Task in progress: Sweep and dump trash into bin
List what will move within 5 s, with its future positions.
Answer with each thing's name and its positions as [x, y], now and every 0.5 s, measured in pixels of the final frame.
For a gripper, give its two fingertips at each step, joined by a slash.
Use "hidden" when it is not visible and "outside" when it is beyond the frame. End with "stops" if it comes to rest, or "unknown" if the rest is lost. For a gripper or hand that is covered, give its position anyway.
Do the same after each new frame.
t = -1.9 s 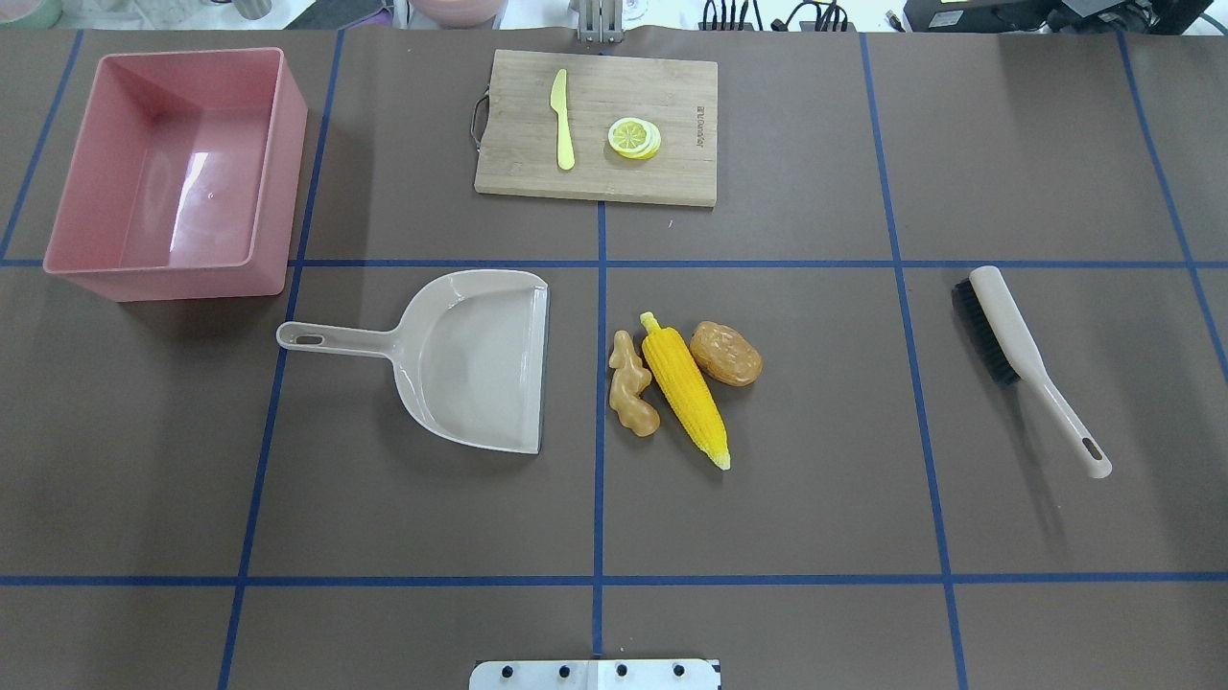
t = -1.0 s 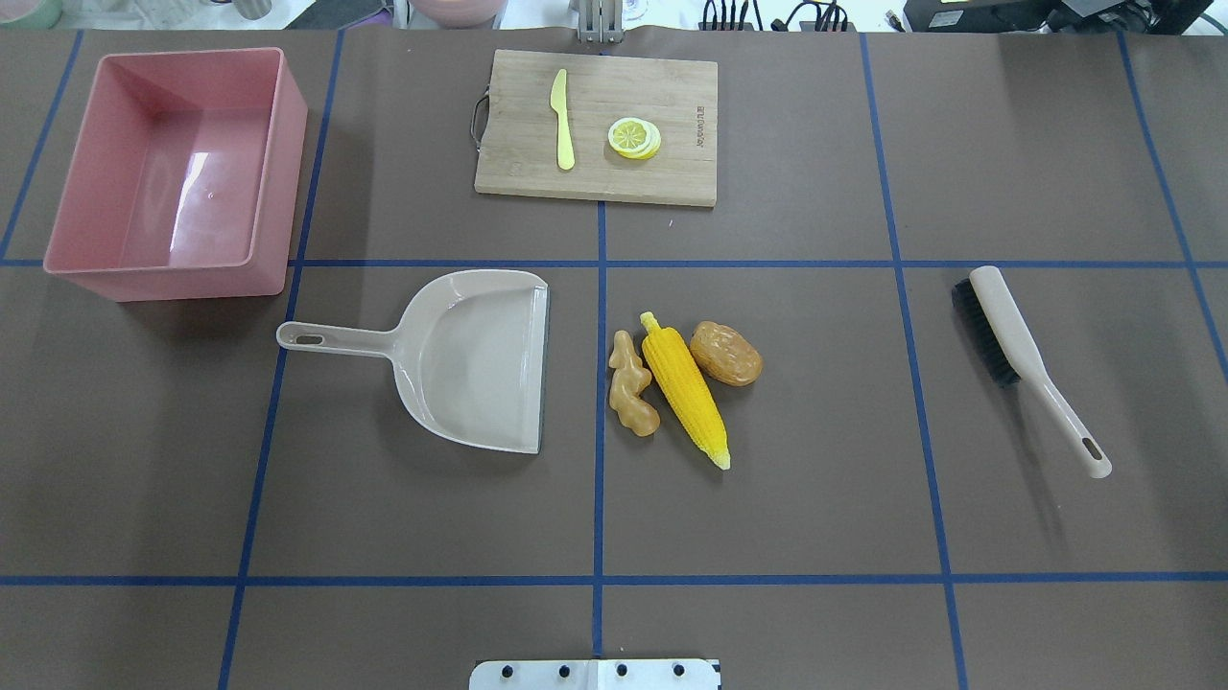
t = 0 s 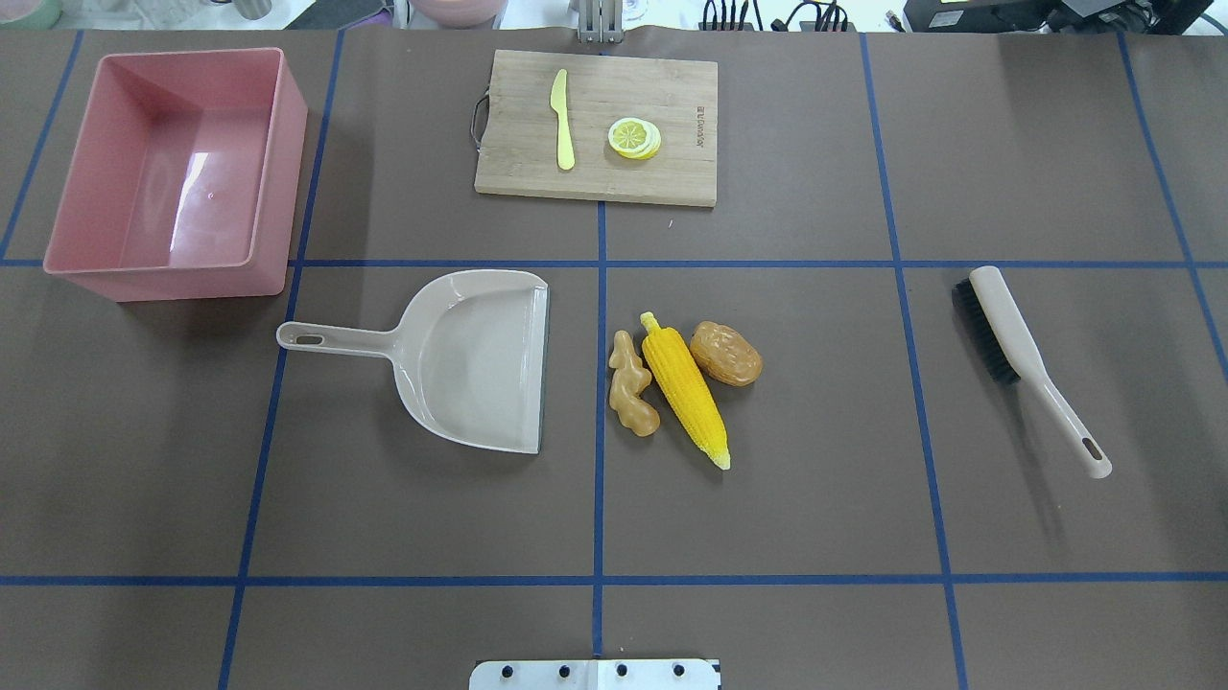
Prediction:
beige hand brush with black bristles: [1015, 353] [1015, 353] [1015, 353] [1015, 353] [1015, 353] [1015, 352] [1018, 351] [1018, 343] [1001, 311] [1018, 269] [1013, 235]
robot's left gripper: outside outside outside outside outside outside/[49, 183] [150, 203]/[213, 263] [273, 293]/[309, 367] [341, 313]/[349, 388] [357, 320]/[361, 391] [359, 324]/[359, 393]
robot's right gripper: outside outside [1109, 355]/[1181, 351] [1059, 412]/[1129, 401] [1044, 447]/[1110, 431] [1058, 452]/[1089, 445] [1061, 450]/[1081, 446] [1044, 429]/[1064, 424] [1039, 396]/[1059, 391] [1054, 369]/[1074, 366] [1039, 347]/[1058, 345]

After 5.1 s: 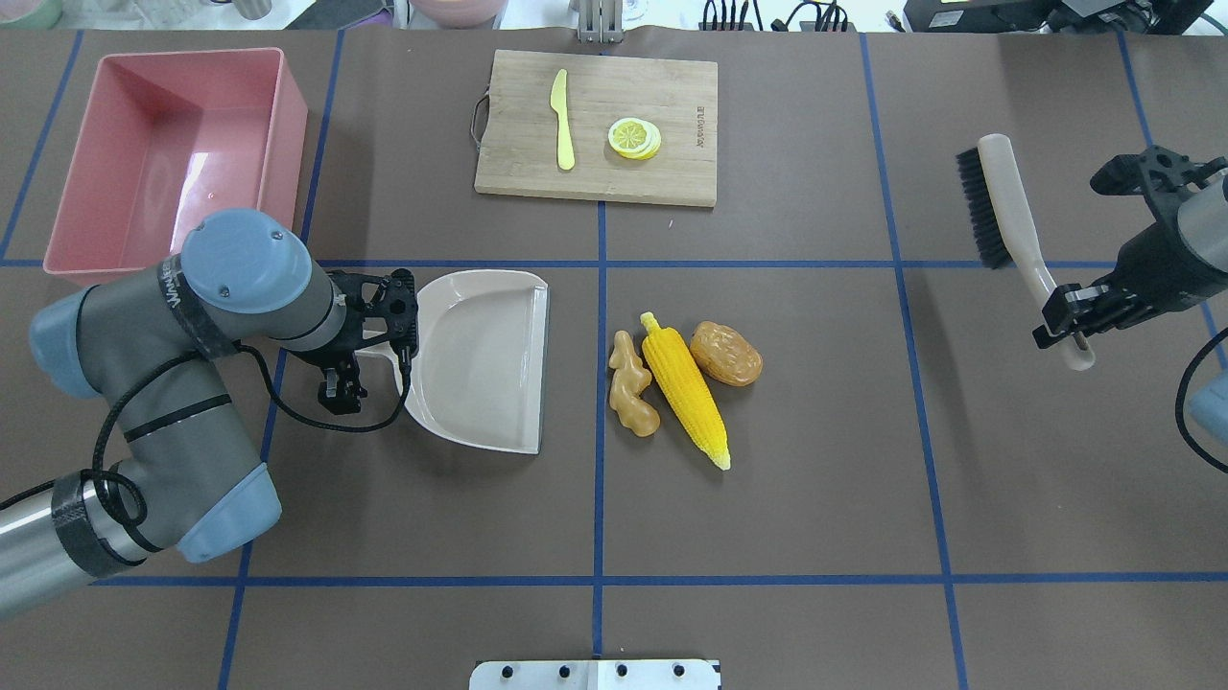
beige dustpan: [457, 358] [457, 357] [456, 339] [488, 323] [498, 330] [516, 356] stops
beige hand brush with black bristles: [1011, 232] [957, 209] [957, 226] [972, 269] [932, 309] [839, 354] [809, 381] [794, 409] [778, 426] [749, 437] [703, 454]
yellow corn cob: [685, 389] [685, 389] [685, 389] [685, 389] [685, 389] [685, 389] [685, 389] [685, 389] [683, 389] [670, 397] [647, 404]
ginger root: [631, 385] [631, 385] [631, 385] [631, 385] [631, 385] [631, 385] [631, 385] [631, 385] [628, 387] [620, 391] [604, 393]
brown potato: [725, 353] [725, 353] [725, 353] [725, 353] [725, 353] [725, 353] [723, 352] [718, 351] [710, 346] [697, 339] [693, 325]
robot's left gripper: [359, 325]/[359, 394] [362, 355]/[361, 399] [360, 349]/[360, 371] [394, 328]/[394, 351] [400, 340]/[401, 363] [421, 366]/[421, 388] [424, 363]/[424, 386] [417, 356]/[418, 379] stops
robot's right gripper: [1034, 342]/[1054, 340] [982, 325]/[1001, 324] [987, 346]/[1004, 346] [1012, 387]/[1026, 387] [958, 417]/[971, 418] [850, 457]/[864, 459] [808, 507]/[823, 510] [806, 516]/[820, 519] [785, 534]/[800, 535] [753, 542]/[768, 545] [704, 561]/[720, 564]

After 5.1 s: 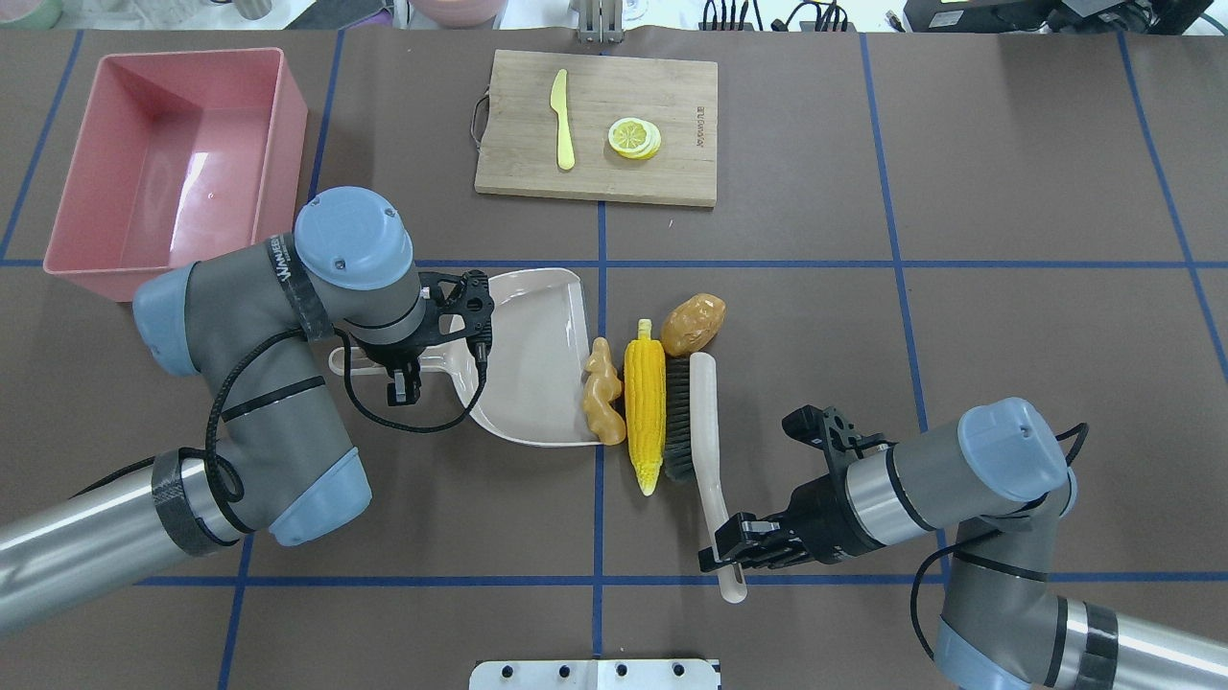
beige hand brush with black bristles: [698, 456] [633, 453] [592, 442] [568, 426] [582, 401] [724, 330] [797, 358] [741, 385] [677, 394] [607, 389] [585, 388]
yellow corn cob: [645, 404] [588, 392] [555, 382] [531, 375] stops
ginger root: [602, 393] [539, 384] [508, 388] [487, 391] stops
brown potato: [693, 324] [694, 326] [695, 326] [695, 326] [695, 326] [695, 326] [695, 326] [688, 326] [640, 323] [582, 312] [558, 311]
robot's right gripper: [697, 563]/[713, 565] [614, 563]/[632, 566] [564, 555]/[584, 558] [529, 543]/[550, 547] [557, 506]/[578, 510] [709, 442]/[728, 447] [808, 460]/[823, 464] [727, 493]/[743, 497] [625, 504]/[644, 508] [577, 500]/[596, 504] [554, 500]/[574, 504]

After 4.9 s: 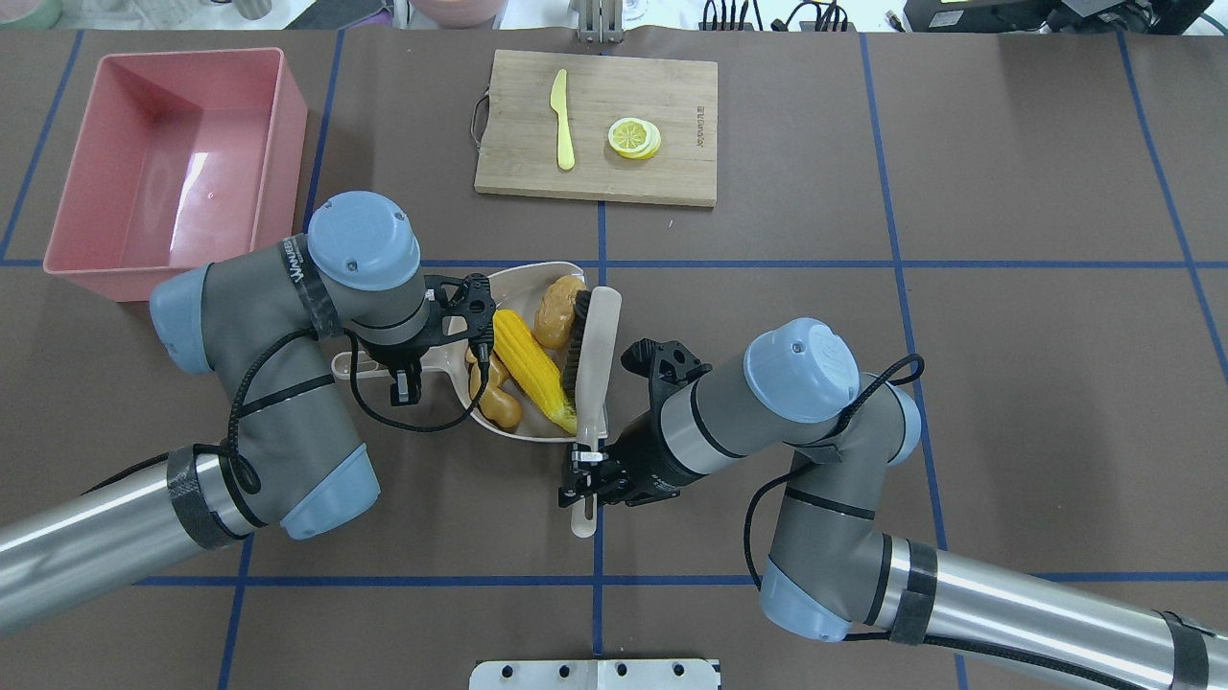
beige dustpan: [512, 355] [518, 348] [532, 334] [545, 320] [499, 208] [400, 124] [228, 67] [87, 58] [16, 61] [2, 61] [35, 106]
beige hand brush with black bristles: [589, 389] [619, 355] [710, 285] [802, 215] [863, 237] [918, 281] [957, 299] [945, 292] [971, 304] [986, 307] [974, 314]
yellow corn cob: [533, 368] [537, 361] [548, 349] [560, 337] [517, 225] [423, 131] [253, 71] [110, 55] [30, 73] [13, 73] [57, 113]
ginger root: [491, 387] [498, 380] [509, 366] [520, 351] [478, 249] [391, 165] [226, 113] [87, 101] [13, 117] [0, 117] [21, 150]
brown potato: [560, 312] [560, 302] [572, 288] [583, 274] [520, 159] [417, 60] [241, 6] [106, 1] [18, 13] [0, 12] [50, 60]
robot's left gripper: [414, 364]/[414, 387] [418, 363]/[418, 385] [427, 359]/[427, 381] [445, 333]/[445, 356] [406, 243]/[410, 267] [295, 158]/[302, 182] [148, 126]/[157, 150] [1, 105]/[9, 129] outside outside outside
robot's right gripper: [558, 500]/[578, 504] [544, 496]/[565, 500] [612, 421]/[634, 428] [775, 327]/[794, 334] [855, 343]/[875, 346] [929, 393]/[949, 394] [969, 402]/[989, 402] [966, 397]/[986, 396] [990, 401]/[1012, 399] [1002, 409]/[1024, 408] [989, 413]/[1012, 412]

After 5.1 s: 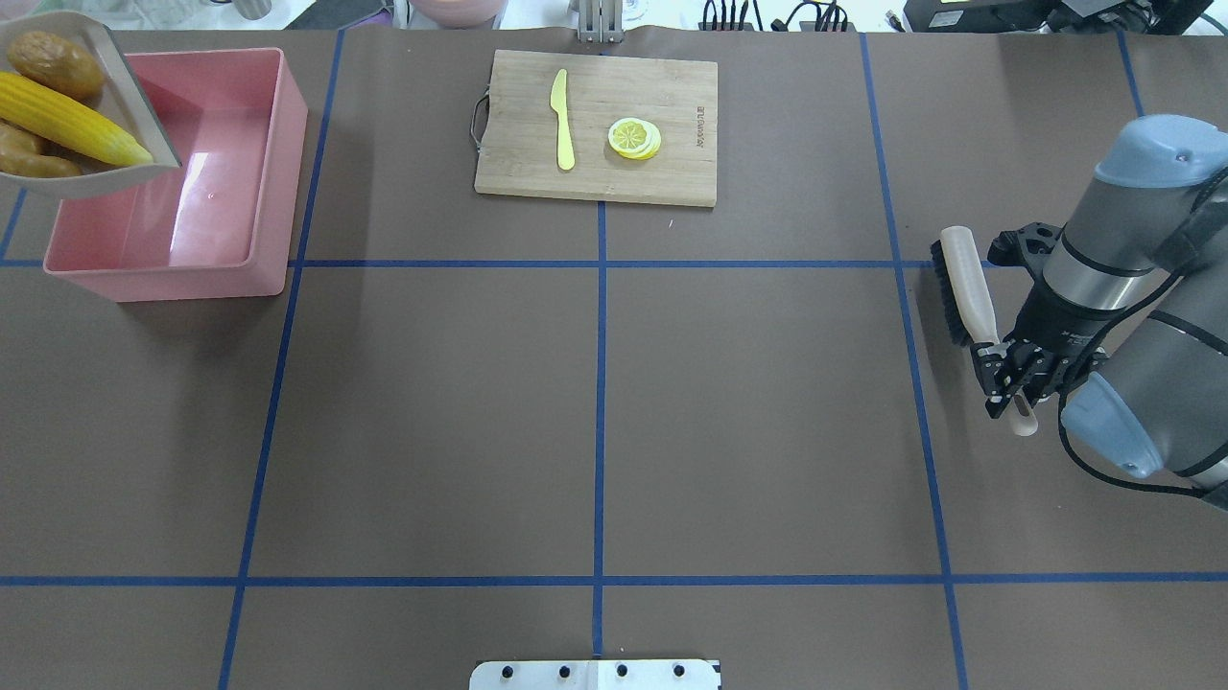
beige dustpan: [38, 111] [49, 143] [34, 161] [27, 144] [30, 161] [26, 159] [16, 148] [8, 139] [10, 124] [22, 115] [45, 99]
beige hand brush with black bristles: [973, 314] [968, 320] [960, 325] [946, 316] [945, 317] [940, 324] stops
yellow corn cob: [61, 117] [74, 150] [75, 163] [134, 121] [213, 135] stops
ginger root: [23, 153] [34, 180] [45, 201] [125, 180] [213, 219] stops
brown potato: [56, 65] [75, 100] [84, 124] [209, 144] [249, 113] stops
robot's right gripper: [989, 414]/[1011, 414] [983, 423]/[1005, 422] [978, 425]/[1000, 424] [965, 416]/[987, 416] [963, 415]/[985, 415] [954, 413]/[991, 412] [948, 408]/[996, 407] [970, 338]/[1047, 340] [1128, 269]/[1206, 258] outside outside

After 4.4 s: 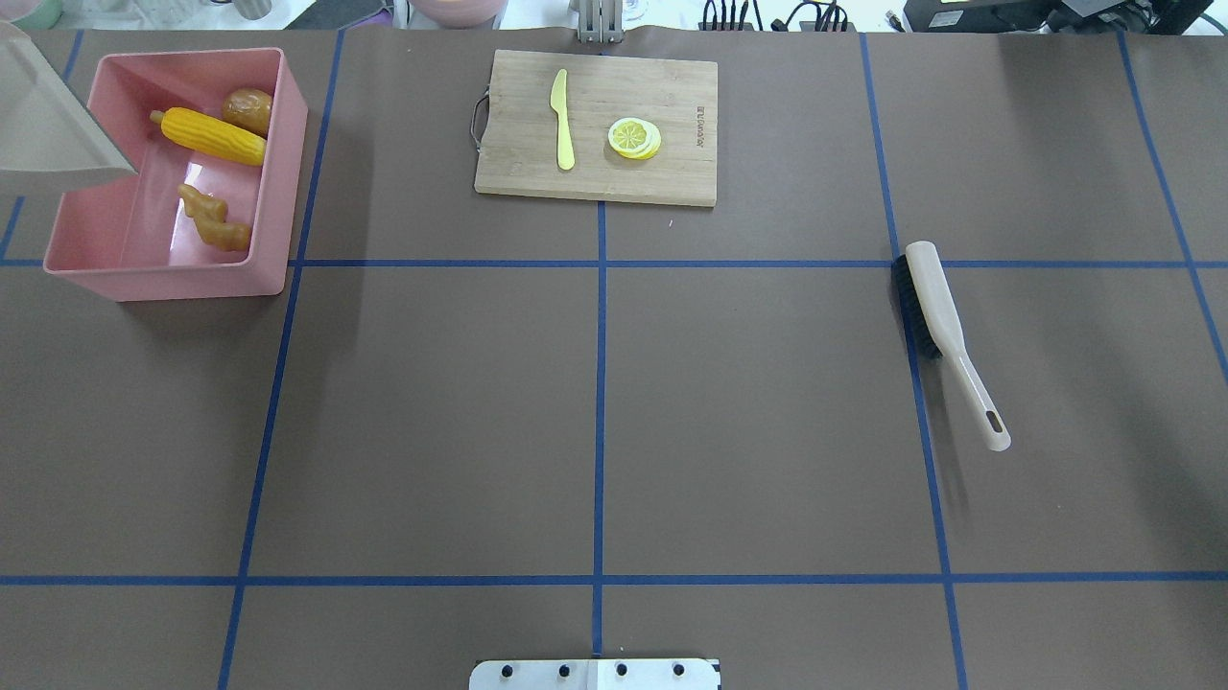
beige dustpan: [15, 119] [39, 103] [63, 88] [135, 89] [337, 135] [476, 192] [503, 267] [526, 334] [530, 360] [530, 372] [527, 371]
robot's left gripper: outside outside outside [30, 152]/[51, 165] [263, 181]/[277, 198] [375, 236]/[383, 258] [413, 296]/[417, 320] [419, 359]/[420, 383] [429, 375]/[429, 398] [425, 352]/[426, 403] [377, 246]/[388, 323]

